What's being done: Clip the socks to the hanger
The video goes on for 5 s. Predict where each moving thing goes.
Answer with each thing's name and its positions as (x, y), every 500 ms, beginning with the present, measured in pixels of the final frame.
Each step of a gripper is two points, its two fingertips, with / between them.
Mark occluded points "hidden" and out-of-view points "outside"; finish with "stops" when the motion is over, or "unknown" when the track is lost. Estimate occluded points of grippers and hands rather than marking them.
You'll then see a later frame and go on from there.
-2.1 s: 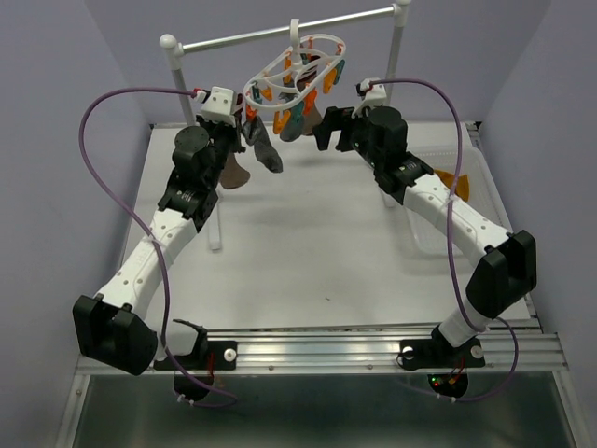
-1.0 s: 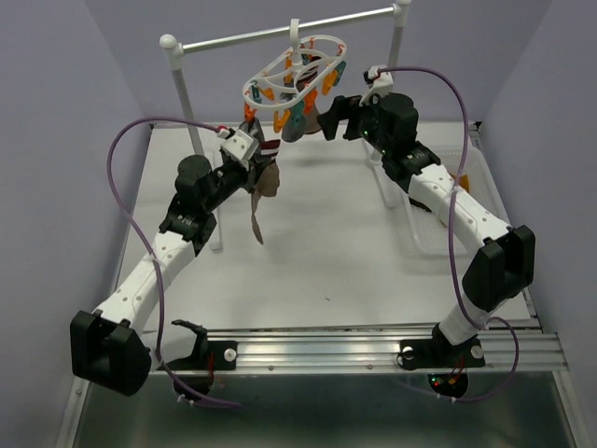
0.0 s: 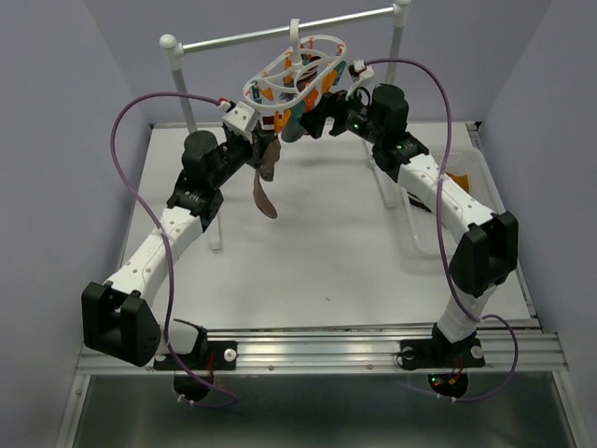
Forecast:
brown sock with striped cuff: (267, 161) (266, 160) (267, 159) (268, 159) (268, 159) (269, 160) (270, 160) (271, 160) (271, 160) (280, 165) (292, 172)
robot's left gripper: (273, 132)/(273, 132) (273, 132)/(273, 132) (274, 130)/(274, 130) (275, 131)/(275, 131) (276, 131)/(276, 131) (278, 133)/(278, 133) (279, 134)/(279, 134) (279, 133)/(279, 133) (279, 130)/(279, 130) (280, 131)/(280, 131) (300, 152)/(300, 152)
robot's right gripper: (296, 118)/(318, 108) (296, 110)/(318, 102) (298, 97)/(319, 90) (292, 92)/(312, 88) (292, 94)/(311, 92) (295, 90)/(313, 87) (299, 88)/(315, 85) (301, 89)/(320, 85) (306, 86)/(322, 83) (311, 86)/(313, 85) (304, 89)/(308, 88)

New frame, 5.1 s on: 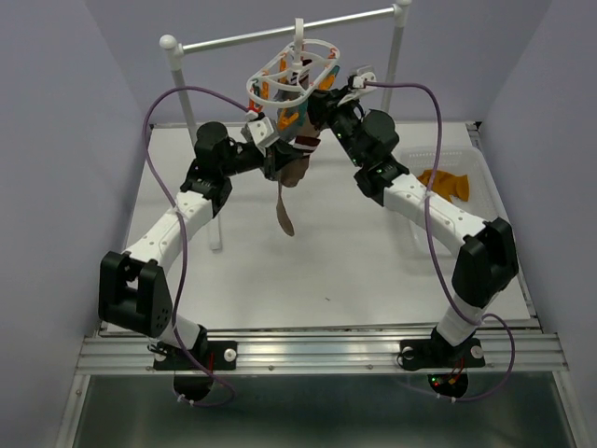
brown sock with striped cuff: (295, 174) (291, 169) (290, 166) (286, 165) (280, 166) (276, 170) (285, 186) (290, 189) (291, 176) stops
white oval clip hanger: (294, 77) (303, 77) (317, 75) (317, 76) (310, 77) (305, 80) (307, 85) (308, 88) (309, 91) stops
white rack with metal crossbar: (293, 112) (293, 113) (294, 114) (294, 115) (294, 116) (294, 117) (296, 121) (297, 124) (298, 126) stops
robot's left gripper: (302, 151)/(302, 151) (299, 145)/(299, 145) (300, 152)/(300, 152) (297, 153)/(297, 153) (289, 146)/(289, 146) (285, 158)/(285, 158) (293, 169)/(293, 169) (297, 164)/(297, 164) (299, 156)/(299, 156) stops
robot's right gripper: (304, 90)/(308, 89) (299, 96)/(303, 94) (301, 98)/(305, 96) (298, 102)/(301, 100) (297, 104)/(300, 102) (297, 104)/(300, 102) (292, 113)/(295, 110) (291, 117)/(293, 114) (291, 121)/(292, 118) (291, 122)/(293, 118) (291, 126)/(292, 123)

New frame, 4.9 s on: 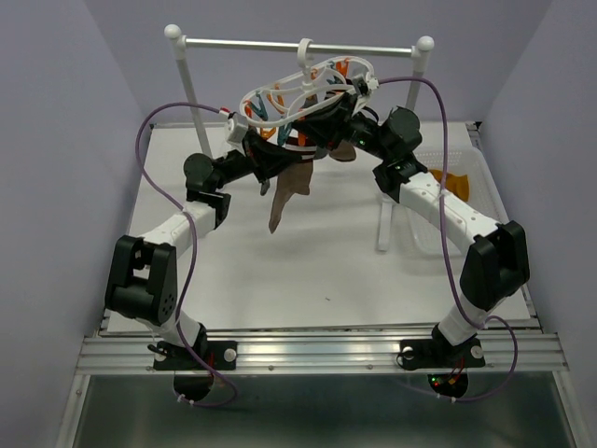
brown sock with striped cuff: (293, 177) (294, 177) (294, 177) (295, 172) (295, 165) (284, 167) (288, 163) (286, 164) (291, 166) stops
robot's left gripper: (301, 154)/(301, 154) (302, 155)/(302, 155) (302, 153)/(302, 153) (299, 144)/(304, 158) (283, 138)/(300, 158) (238, 150)/(268, 159) (217, 159)/(248, 157) (205, 166)/(236, 164) (220, 174)/(250, 176) (219, 170)/(250, 174) (219, 170)/(250, 173)
robot's right gripper: (291, 125)/(292, 122) (291, 127)/(292, 124) (288, 138)/(294, 122) (289, 142)/(301, 120) (297, 137)/(313, 119) (310, 184)/(323, 160) (337, 179)/(365, 168) (360, 177)/(393, 174) (421, 179)/(452, 194) (442, 191)/(468, 207) (428, 185)/(453, 194)

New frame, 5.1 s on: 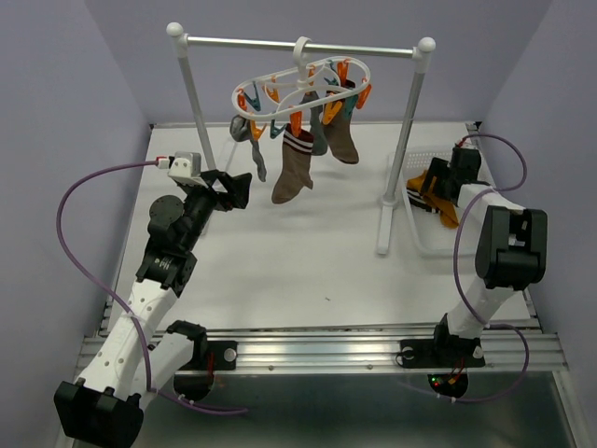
mustard sock with striped cuff: (438, 199) (439, 197) (450, 169) (408, 184) (367, 199) (355, 200) (352, 197) (349, 194) (349, 192) (348, 189) (335, 199)
robot's left gripper: (218, 170)/(250, 173) (218, 170)/(249, 173) (221, 171)/(252, 176) (234, 178)/(262, 186) (295, 200)/(312, 220) (315, 207)/(323, 237) (334, 209)/(340, 240) (341, 196)/(350, 225) (336, 186)/(351, 211) (338, 197)/(344, 205) (342, 213)/(342, 213)
robot's right gripper: (427, 188)/(451, 195) (441, 188)/(443, 189) (456, 161)/(458, 162) (435, 146)/(435, 146) (379, 182)/(379, 181) (369, 193)/(369, 192) (357, 184)/(357, 183) (353, 181)/(353, 181) (353, 180)/(353, 179) (354, 178)/(354, 178) (351, 169)/(358, 164)

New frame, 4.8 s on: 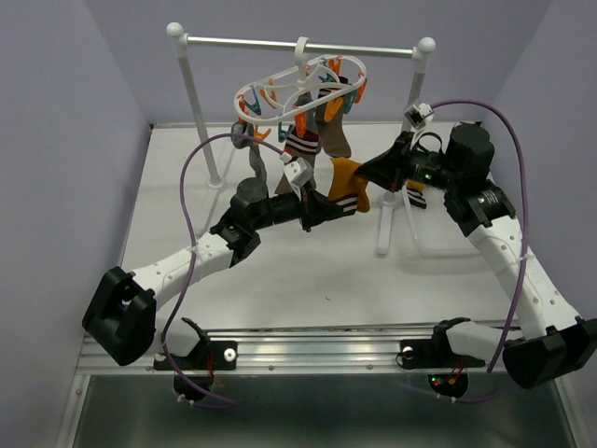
mustard sock with striped cuff: (347, 187) (318, 218) (298, 220) (294, 214) (293, 223) (305, 221) (309, 231) (302, 232) (300, 237) (304, 235) (308, 228)
robot's left gripper: (343, 207)/(343, 207) (336, 210)/(336, 210) (312, 192)/(312, 192) (313, 197)/(313, 197) (313, 202)/(313, 202) (304, 209)/(318, 196) (270, 196)/(294, 216) (288, 197)/(303, 229) (301, 187)/(310, 212) (310, 204)/(310, 204) (303, 200)/(303, 200)
robot's right gripper: (355, 170)/(355, 170) (347, 175)/(367, 158) (354, 214)/(361, 173) (321, 230)/(317, 194) (312, 208)/(311, 200) (314, 202)/(314, 202) (314, 205)/(314, 205) (311, 208)/(311, 208) (310, 212)/(310, 212) (311, 214)/(310, 198) (327, 182)/(345, 144)

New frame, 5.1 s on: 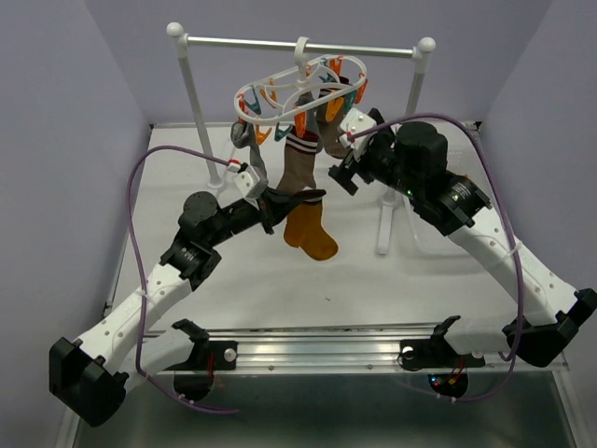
brown sock with striped cuff: (298, 166) (298, 166) (299, 165) (300, 164) (304, 164) (308, 165) (312, 166) (314, 165) (316, 164) (312, 163) (307, 162)
mustard sock with striped cuff: (309, 226) (300, 213) (307, 207) (307, 200) (308, 197) (310, 196) (311, 197) (311, 195) (311, 193) (304, 188) (296, 183)
robot's left gripper: (302, 197)/(302, 197) (293, 188)/(293, 188) (306, 187)/(306, 187) (304, 176)/(304, 176) (304, 174)/(304, 174) (306, 173)/(306, 173) (306, 173)/(306, 173) (308, 173)/(308, 173) (308, 170)/(308, 170) (306, 168)/(306, 168) (297, 161)/(297, 161)
robot's right gripper: (329, 167)/(353, 131) (350, 117)/(387, 108) (332, 133)/(360, 128) (317, 124)/(340, 119) (320, 110)/(342, 106) (320, 108)/(340, 104) (320, 106)/(340, 102) (320, 100)/(340, 98) (321, 95)/(340, 92) (320, 94)/(341, 91) (318, 104)/(339, 101)

